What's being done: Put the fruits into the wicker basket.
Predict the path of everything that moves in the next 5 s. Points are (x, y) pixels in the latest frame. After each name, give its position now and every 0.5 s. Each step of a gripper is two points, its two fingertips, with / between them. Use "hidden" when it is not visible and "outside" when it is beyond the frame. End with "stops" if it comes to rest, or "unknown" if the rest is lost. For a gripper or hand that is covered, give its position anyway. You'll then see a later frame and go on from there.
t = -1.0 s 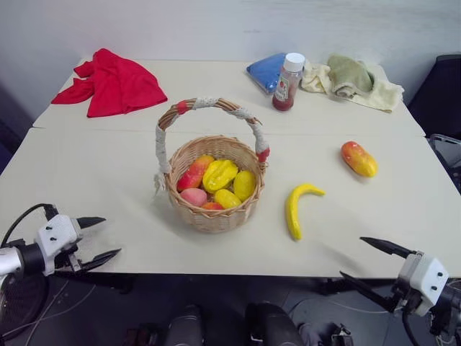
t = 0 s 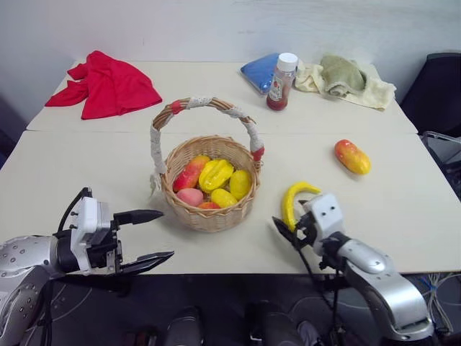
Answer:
yellow banana: (292, 201) (297, 214) (268, 204) (213, 169) (204, 182) (200, 183) (197, 183) (197, 182) (199, 183) (193, 183) (194, 183)
red-yellow mango: (353, 157) (352, 157) (351, 156) (354, 157) (353, 156) (345, 154) (344, 152) (346, 151) (333, 159) (255, 186) (201, 189)
wicker basket: (210, 177) (209, 177) (209, 177) (211, 177) (210, 178) (205, 178) (202, 178) (202, 178) (202, 178) (199, 178) (199, 178)
left gripper: (164, 214)/(174, 253) (159, 214)/(169, 252) (152, 210)/(162, 246) (148, 201)/(160, 234) (163, 186)/(176, 219) (181, 168)/(195, 200) (181, 166)/(196, 198) (181, 164)/(198, 197) (175, 168)/(192, 201) (151, 181)/(168, 211) (147, 185)/(165, 213)
right gripper: (298, 201)/(272, 217) (306, 221)/(293, 231) (289, 213)/(282, 226) (245, 176)/(236, 200) (301, 186)/(286, 219) (429, 191)/(389, 204) (388, 160)/(358, 173) (354, 148)/(333, 161) (345, 159)/(328, 170) (268, 169)/(257, 197) (238, 155)/(227, 185)

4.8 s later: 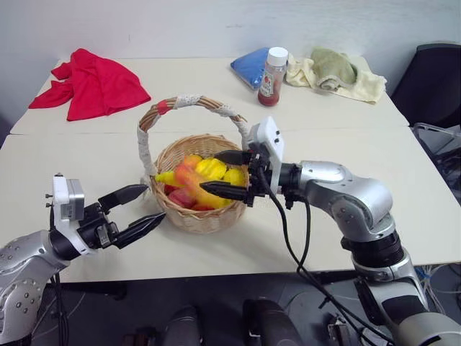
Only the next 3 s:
yellow banana: (194, 183) (194, 183) (197, 184) (242, 151) (329, 126) (348, 122) (345, 120)
red-yellow mango: (201, 187) (201, 193) (204, 194) (246, 160) (327, 135) (342, 129) (336, 127)
wicker basket: (200, 178) (196, 178) (200, 179) (254, 148) (339, 131) (355, 129) (352, 128)
left gripper: (148, 187)/(166, 213) (144, 183)/(162, 213) (146, 188)/(165, 216) (167, 183)/(182, 212) (186, 173)/(196, 204) (168, 181)/(180, 212) (142, 197)/(158, 227)
right gripper: (214, 156)/(200, 185) (275, 154)/(269, 184) (238, 150)/(236, 163) (297, 130)/(294, 137) (376, 124)/(370, 129) (394, 149)/(378, 166) (365, 165)/(344, 199)

